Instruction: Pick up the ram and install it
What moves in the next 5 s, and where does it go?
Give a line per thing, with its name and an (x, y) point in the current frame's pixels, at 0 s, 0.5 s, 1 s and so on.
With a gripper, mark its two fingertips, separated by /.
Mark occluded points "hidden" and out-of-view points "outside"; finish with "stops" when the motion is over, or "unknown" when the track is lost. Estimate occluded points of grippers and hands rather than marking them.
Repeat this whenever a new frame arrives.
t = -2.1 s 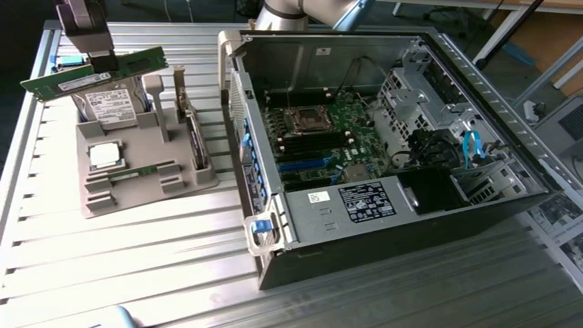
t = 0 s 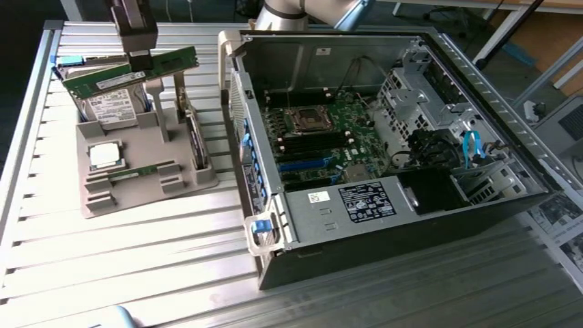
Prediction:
green RAM stick: (131, 73) (138, 73) (146, 73) (153, 72) (160, 72) (169, 72) (178, 72) (186, 72) (194, 71) (203, 71) (211, 71)
gripper: (140, 63)/(141, 65) (147, 63)/(147, 65) (157, 63)/(157, 64) (164, 63)/(164, 64) (171, 63)/(171, 64) (180, 63)/(180, 64) (187, 62)/(187, 64) (194, 62)/(194, 64) (203, 62)/(204, 64) (212, 62)/(212, 63) (221, 62)/(221, 63)

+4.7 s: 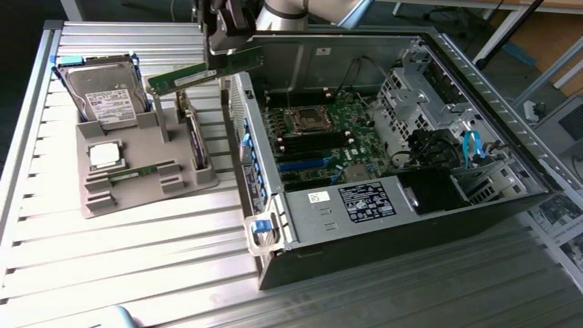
green RAM stick: (206, 71) (214, 71) (223, 71) (232, 71) (240, 71) (246, 70) (252, 70) (257, 70) (263, 70) (270, 70) (277, 70)
gripper: (216, 62)/(216, 63) (223, 62)/(224, 63) (231, 62)/(232, 63) (239, 62)/(240, 63) (245, 62)/(246, 63) (255, 61)/(256, 63) (260, 61)/(261, 63) (265, 61)/(266, 62) (271, 61)/(272, 62) (277, 61)/(278, 62) (283, 61)/(284, 62)

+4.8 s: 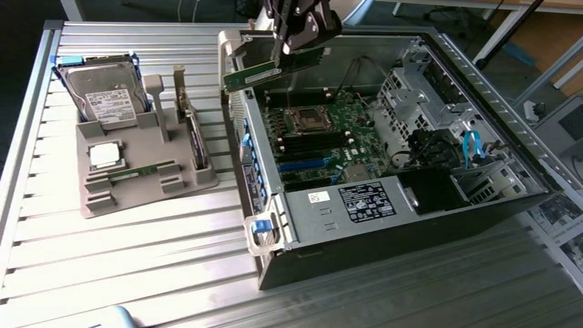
green RAM stick: (274, 70) (280, 70) (286, 69) (292, 69) (298, 69) (303, 69) (308, 69) (313, 69) (319, 69) (323, 69) (330, 68)
gripper: (281, 61)/(282, 62) (287, 61)/(288, 62) (293, 60)/(294, 62) (299, 60)/(300, 61) (305, 60)/(305, 61) (311, 60)/(311, 61) (316, 60)/(317, 61) (321, 60)/(321, 61) (325, 60)/(326, 61) (331, 60)/(332, 61) (337, 59)/(338, 61)

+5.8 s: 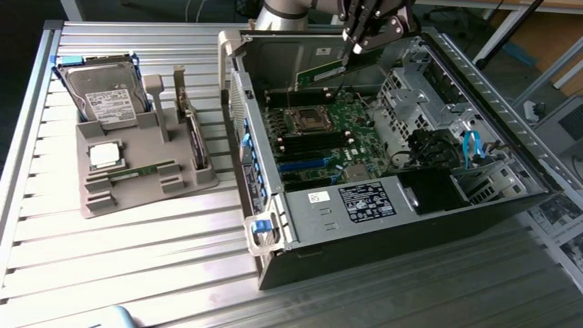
green RAM stick: (339, 68) (343, 68) (348, 68) (354, 68) (359, 68) (361, 68) (363, 67) (364, 67) (365, 67) (365, 67) (371, 67)
gripper: (345, 59)/(346, 60) (350, 59)/(351, 60) (355, 59)/(356, 60) (361, 59)/(362, 60) (367, 59)/(368, 60) (369, 59)/(370, 60) (369, 59)/(370, 60) (370, 59)/(370, 60) (370, 59)/(371, 61) (371, 60)/(371, 61) (376, 59)/(376, 61)

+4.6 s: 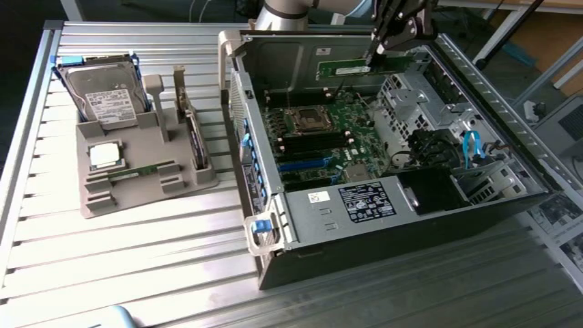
green RAM stick: (365, 67) (372, 67) (380, 67) (390, 67) (392, 66) (392, 64) (393, 62) (394, 61) (394, 61) (394, 64) (393, 66)
gripper: (371, 60)/(372, 61) (378, 59)/(378, 60) (388, 59)/(388, 60) (396, 59)/(397, 60) (400, 58)/(400, 59) stops

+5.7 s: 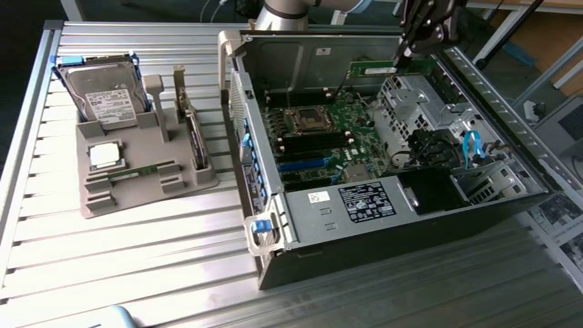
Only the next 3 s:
green RAM stick: (392, 69) (390, 73) (388, 75) (386, 78) (384, 81) (382, 84) (381, 87)
gripper: (398, 62)/(399, 63) (396, 65)/(397, 66) (394, 69)/(395, 70) (393, 71)/(393, 72) (391, 75)/(392, 76) (389, 78)/(390, 79) (388, 81)/(388, 82)

